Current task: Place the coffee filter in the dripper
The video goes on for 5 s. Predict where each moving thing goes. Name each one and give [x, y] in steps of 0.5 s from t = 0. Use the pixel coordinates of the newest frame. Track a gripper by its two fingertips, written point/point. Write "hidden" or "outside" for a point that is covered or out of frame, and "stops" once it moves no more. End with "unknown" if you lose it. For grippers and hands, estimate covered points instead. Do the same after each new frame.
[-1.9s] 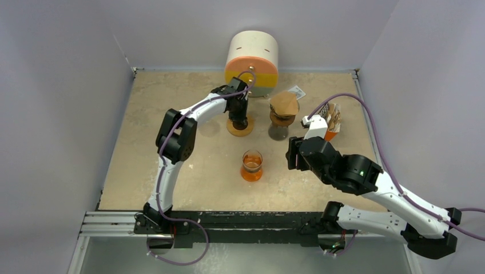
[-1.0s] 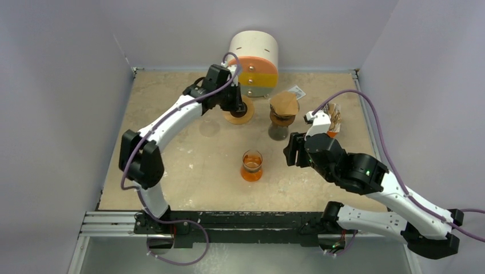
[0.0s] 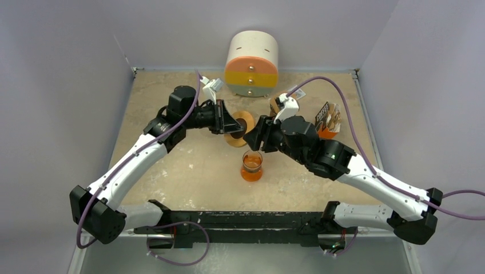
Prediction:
wooden ring dripper holder: [239, 129] [241, 129] [244, 130] [251, 132] [249, 141] [243, 148] [242, 146] [235, 149] [234, 149] [237, 150] [241, 152]
robot's left gripper: [242, 128]/[243, 128] [243, 128]/[243, 128] [242, 129]/[246, 129] [235, 135]/[241, 136] [232, 144]/[237, 144] [228, 148]/[232, 145] [217, 147]/[220, 142] [220, 147]/[220, 142] [220, 144]/[220, 144] stops
robot's right gripper: [245, 136]/[257, 134] [246, 131]/[251, 132] [249, 133]/[250, 133] [258, 133]/[259, 132] [257, 147]/[257, 145] [249, 153]/[249, 152] [250, 153]/[250, 152] [242, 157]/[241, 156] [241, 156]/[241, 156] [247, 157]/[248, 151] [264, 161]/[273, 139]

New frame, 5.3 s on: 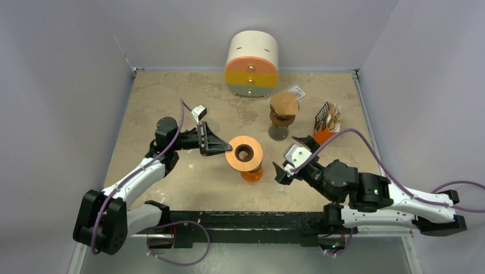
wooden ring dripper holder: [244, 153] [251, 152] [252, 154] [252, 156] stops
robot's left gripper: [231, 148]/[231, 147] [239, 147]/[239, 146] [240, 149]/[240, 148] [241, 152]/[241, 151] [241, 153]/[241, 153] [240, 155]/[240, 152] [238, 160]/[239, 156] [239, 156]/[241, 152] [240, 157]/[243, 153] [232, 154]/[239, 150] [210, 128]/[225, 127]
robot's right gripper: [273, 161]/[290, 137] [272, 159]/[294, 139] [274, 147]/[297, 134] [274, 148]/[296, 136] [274, 149]/[296, 136] [274, 149]/[296, 136] [274, 149]/[296, 136] [275, 149]/[297, 136] [275, 149]/[297, 136] [276, 148]/[299, 136] [279, 139]/[304, 130]

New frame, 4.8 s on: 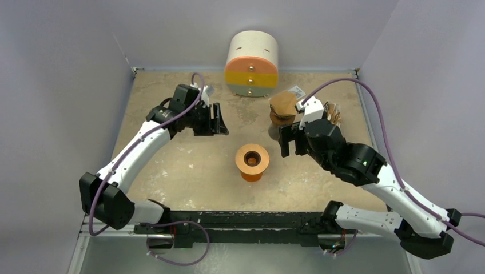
clear ribbed glass dripper cone: [209, 127] [209, 127] [209, 127] [209, 127] [209, 127] [209, 127] [209, 127] [208, 123] [215, 118] [234, 121] [243, 128]
robot's left gripper: [214, 133]/[227, 132] [196, 117]/[213, 117] [196, 116]/[211, 115] [201, 118]/[214, 117] [203, 119]/[214, 120] [205, 121]/[213, 121] [206, 121]/[212, 121] [205, 118]/[211, 118] [207, 106]/[214, 106] [220, 113]/[225, 113] [230, 121]/[232, 121]
robot's right gripper: [280, 139]/[305, 130] [280, 147]/[303, 136] [286, 151]/[309, 139] [285, 153]/[308, 140] [285, 153]/[308, 141] [286, 153]/[308, 140] [286, 153]/[308, 141] [282, 154]/[305, 141] [272, 154]/[294, 143] [262, 149]/[282, 143] [256, 144]/[271, 142]

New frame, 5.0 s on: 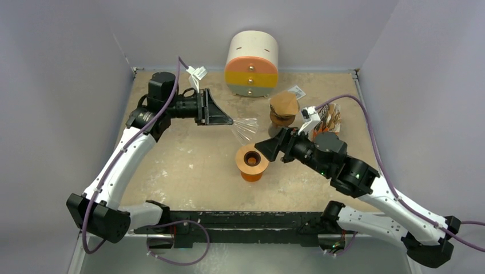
clear ribbed glass dripper cone: [244, 129] [245, 130] [245, 131] [244, 132] [243, 132] [244, 131] [246, 131] [250, 133] [264, 130] [261, 142] [258, 154]
robot's left gripper: [230, 121]/[232, 121] [232, 122]/[232, 122] [232, 122]/[232, 121] [232, 124]/[230, 122] [231, 123]/[229, 121] [232, 120]/[229, 118] [232, 121]/[230, 118] [232, 130]/[231, 124] [225, 126]/[230, 123] [227, 136]/[236, 137] [229, 143]/[240, 146]
robot's right gripper: [256, 144]/[271, 142] [265, 142]/[275, 140] [254, 135]/[263, 134] [248, 132]/[254, 130] [248, 130]/[251, 128] [250, 131]/[250, 131] [253, 131]/[253, 131] [256, 135]/[256, 135] [274, 127]/[274, 127] [277, 138]/[277, 138] [272, 145]/[272, 145]

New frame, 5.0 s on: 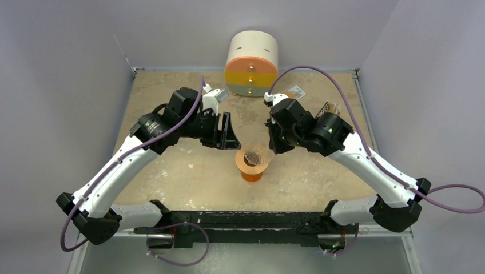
robot's left gripper: [229, 143]/[240, 146] [236, 148]/[245, 151] [241, 151]/[244, 152] [244, 152]/[245, 152] [244, 154]/[245, 154] [243, 155]/[244, 155] [241, 156]/[242, 156] [241, 155]/[242, 155] [241, 155]/[242, 155] [241, 152]/[242, 152] [242, 150]/[243, 150]
robot's right gripper: [272, 145]/[272, 145] [266, 149]/[266, 149] [265, 145]/[265, 145] [267, 151]/[267, 151] [266, 153]/[266, 153] [265, 155]/[265, 155] [263, 156]/[263, 156] [263, 155]/[263, 155] [263, 156]/[263, 156] [262, 153]/[262, 153] [262, 151]/[262, 151]

